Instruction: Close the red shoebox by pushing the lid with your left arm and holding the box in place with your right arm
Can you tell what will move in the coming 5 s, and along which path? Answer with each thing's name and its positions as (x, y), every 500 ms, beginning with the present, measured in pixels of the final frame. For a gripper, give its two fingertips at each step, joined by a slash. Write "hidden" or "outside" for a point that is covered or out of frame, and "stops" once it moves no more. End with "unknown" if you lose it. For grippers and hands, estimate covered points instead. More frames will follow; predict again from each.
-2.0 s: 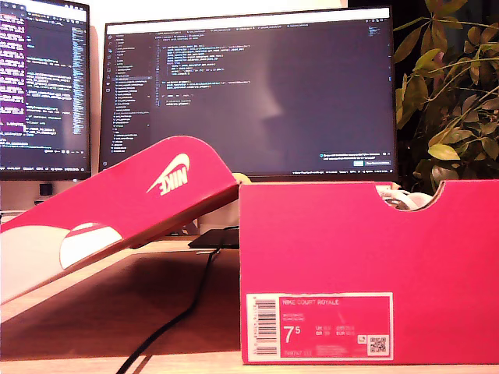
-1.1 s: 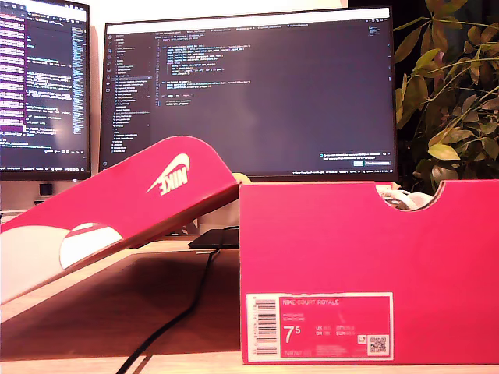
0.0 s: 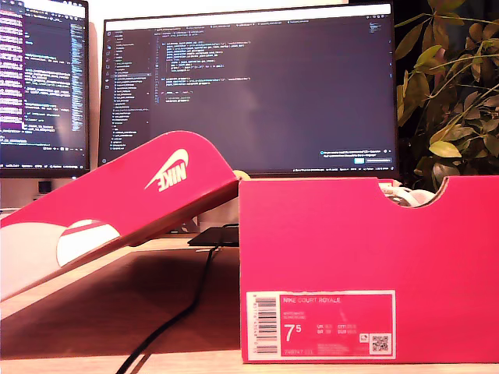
red Nike shoebox: (298, 256) (298, 256) (298, 256) (298, 256) (298, 256) (300, 253) (302, 250) (298, 236) (289, 233) (291, 232) (301, 232)
left gripper: outside outside outside outside outside outside (56, 283)/(63, 279) (66, 213)/(73, 210) (82, 150)/(88, 146) (101, 87)/(106, 84) outside
right gripper: outside outside outside outside (451, 238)/(455, 242) (442, 238)/(447, 242) (434, 238)/(438, 242) (429, 238)/(434, 242) (405, 234)/(410, 237) (394, 234)/(399, 237) outside

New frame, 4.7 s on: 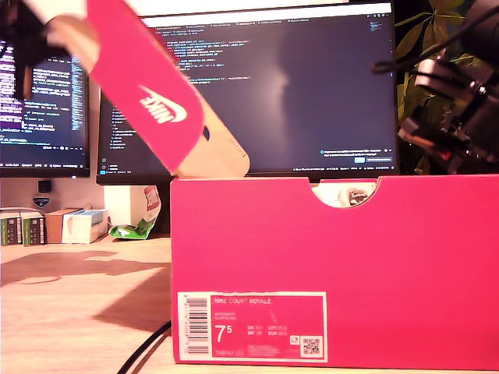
red Nike shoebox: (295, 232) (305, 231) (316, 231) (326, 230) (331, 255) (334, 270) stops
left gripper: (110, 62)/(115, 59) outside outside outside outside (183, 70)/(187, 65) (143, 64)/(147, 59) (103, 57)/(107, 53) (58, 31)/(63, 27) outside outside
right gripper: (393, 235)/(398, 238) outside outside outside outside (404, 135)/(408, 140) (421, 99)/(425, 103) (437, 63)/(442, 66) outside outside outside

